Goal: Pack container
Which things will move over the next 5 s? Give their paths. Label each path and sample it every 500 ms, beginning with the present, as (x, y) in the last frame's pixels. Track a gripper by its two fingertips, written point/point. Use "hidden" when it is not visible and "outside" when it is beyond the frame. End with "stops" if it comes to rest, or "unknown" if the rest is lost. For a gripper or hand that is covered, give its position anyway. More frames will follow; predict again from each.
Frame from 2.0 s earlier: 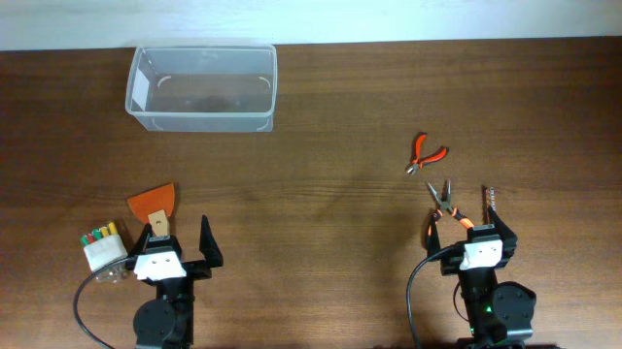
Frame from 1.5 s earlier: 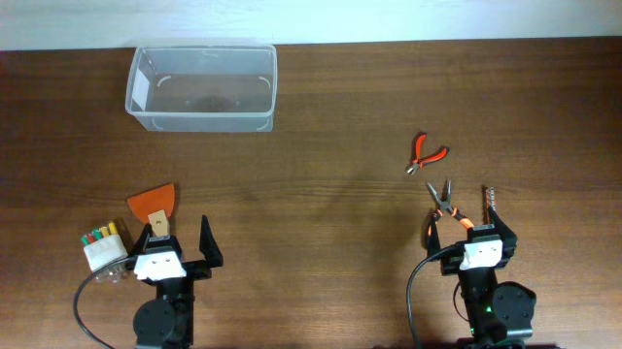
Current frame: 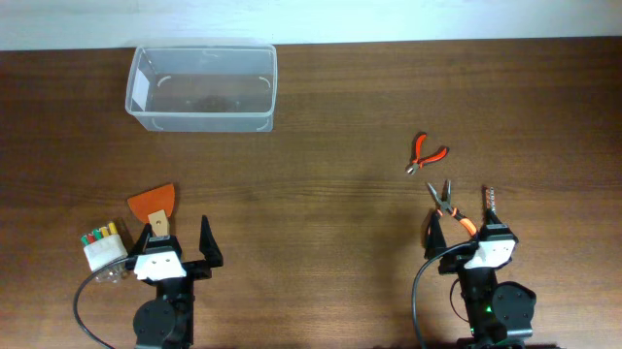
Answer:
clear plastic container: (202, 88) (202, 88) (202, 88) (202, 88) (202, 88) (202, 88) (205, 91) (221, 101) (243, 108) (250, 109) (258, 110)
robot's left gripper: (151, 224)/(203, 216) (139, 212)/(197, 205) (144, 150)/(204, 148) (168, 98)/(205, 100) (225, 63)/(228, 63) (250, 90)/(250, 90) (269, 106)/(269, 106) (290, 119)/(290, 119) (319, 126)/(319, 126) (289, 73)/(308, 78) (152, 64)/(180, 61)
robot's right gripper: (435, 214)/(485, 211) (428, 209)/(474, 202) (421, 185)/(468, 188) (420, 163)/(462, 166) (408, 168)/(441, 161) (411, 168)/(424, 165) (417, 166)/(421, 164) (417, 165)/(421, 164) (419, 165)/(423, 164) (419, 164)/(424, 163) (412, 137)/(412, 137)

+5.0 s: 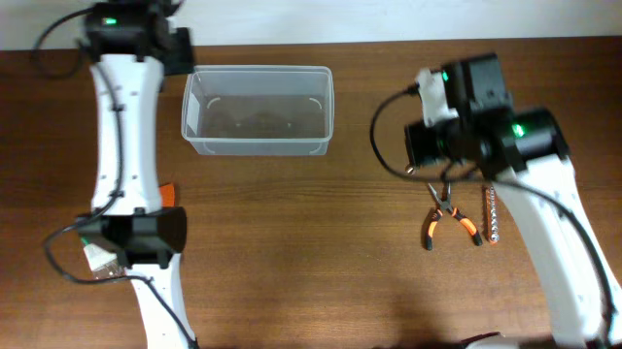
clear plastic container: (258, 110) (258, 110) (258, 110) (267, 116) (277, 122) (285, 128) (291, 134) (293, 135) (293, 135) (293, 137) (292, 141)
robot's left gripper: (152, 64)/(180, 61) (80, 71)/(114, 63) (76, 74)/(110, 65) (76, 74)/(110, 65) (76, 74)/(110, 65) (75, 73)/(110, 64) (81, 70)/(116, 63) (160, 75)/(191, 80) (205, 110)/(231, 117) (234, 148)/(244, 152) (232, 169)/(242, 172)
robot's right gripper: (412, 137)/(412, 137) (340, 76)/(343, 74) (301, 122)/(303, 120) (306, 136)/(308, 134) (336, 148)/(338, 147) (351, 169)/(351, 169) (348, 161)/(349, 160) (361, 95)/(364, 93) (424, 62)/(435, 58) (444, 58)/(444, 58) (444, 58)/(444, 58)

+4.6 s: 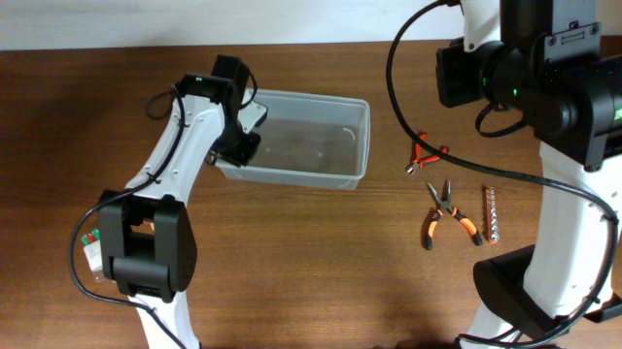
robot's left gripper: (234, 157)/(243, 161) (232, 170)/(241, 173) (234, 174)/(240, 177) (230, 162)/(243, 167) (176, 88)/(228, 104) (51, 104)/(118, 98) (61, 108)/(124, 99) stops
robot's right gripper: (444, 58)/(444, 58) (444, 58)/(444, 58) (444, 58)/(444, 58) (445, 58)/(446, 58) (452, 70)/(492, 62) (463, 102)/(511, 101) (444, 118)/(475, 125) (439, 125)/(463, 141) (429, 149)/(451, 166) (423, 161)/(443, 177) (430, 169)/(438, 175)

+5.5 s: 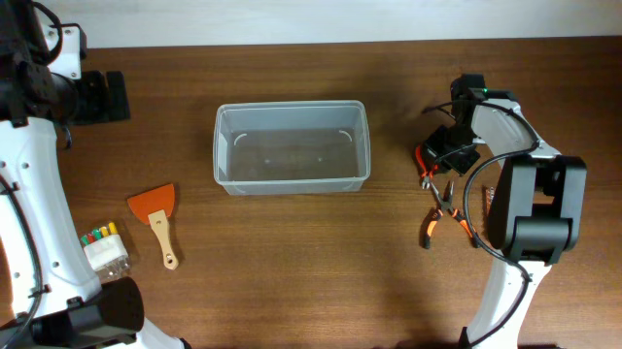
small red cutting pliers: (429, 167) (414, 121) (379, 89) (325, 147) (314, 168) stops
robot's left gripper: (62, 109)/(125, 101) (62, 109)/(125, 101) (62, 109)/(126, 102) (62, 110)/(126, 102) (63, 110)/(126, 102) (63, 110)/(126, 102) (82, 111)/(145, 107) (119, 123)/(182, 127) (149, 188)/(204, 191) stops
robot's right gripper: (433, 170)/(433, 170) (438, 125)/(438, 125) (351, 80)/(352, 80) (308, 142)/(308, 141) (313, 168)/(317, 156) (322, 149)/(334, 125) (496, 106)/(566, 101) (475, 201)/(538, 208) (415, 200)/(461, 206) (406, 210)/(449, 224) (406, 210)/(447, 230)

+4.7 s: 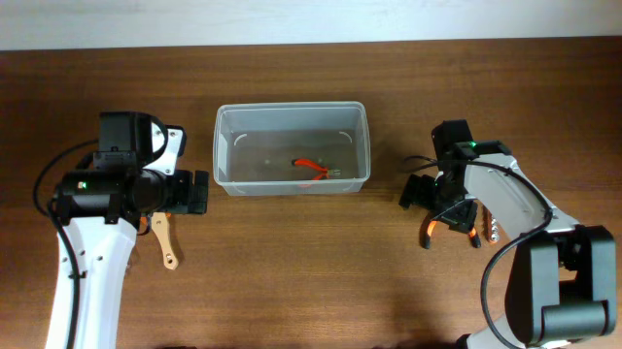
orange and black needle-nose pliers: (448, 215) (448, 215) (448, 215) (448, 215) (447, 212) (452, 171) hidden hidden (299, 152) (296, 156) (296, 157)
robot's left gripper: (149, 187)/(204, 190) (149, 187)/(204, 190) (149, 187)/(204, 190) (150, 187)/(204, 190) (150, 187)/(204, 190) (150, 186)/(204, 189) (77, 178)/(137, 165) stops
robot's right gripper: (406, 209)/(448, 226) (404, 211)/(444, 232) (408, 213)/(443, 233) (424, 219)/(434, 225) (427, 221)/(430, 222) (433, 196)/(434, 196) (403, 99)/(403, 99) (311, 138)/(312, 137) (301, 162)/(306, 155) (304, 160)/(309, 152) (429, 94)/(485, 72)

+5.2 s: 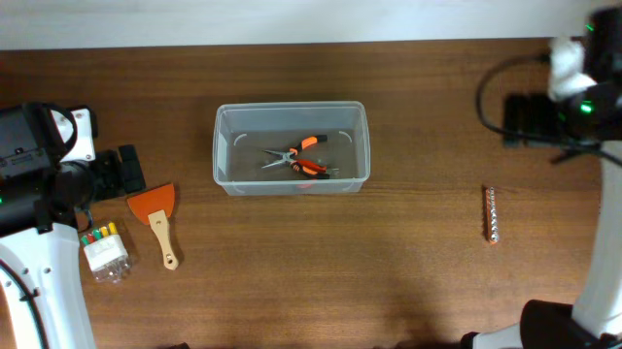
orange rail of metal sockets: (491, 214) (491, 214) (491, 214) (491, 214) (491, 214) (490, 214) (490, 214) (487, 193) (448, 111) (325, 122) (318, 148)
robot's right gripper: (508, 132)/(573, 135) (513, 208)/(575, 225) (478, 205)/(526, 211) (470, 213)/(514, 216) (470, 221)/(507, 225) (480, 221)/(496, 223) (486, 221)/(491, 222) (491, 210)/(492, 211) (423, 92)/(424, 92) (325, 133)/(325, 133) (320, 156)/(321, 155)

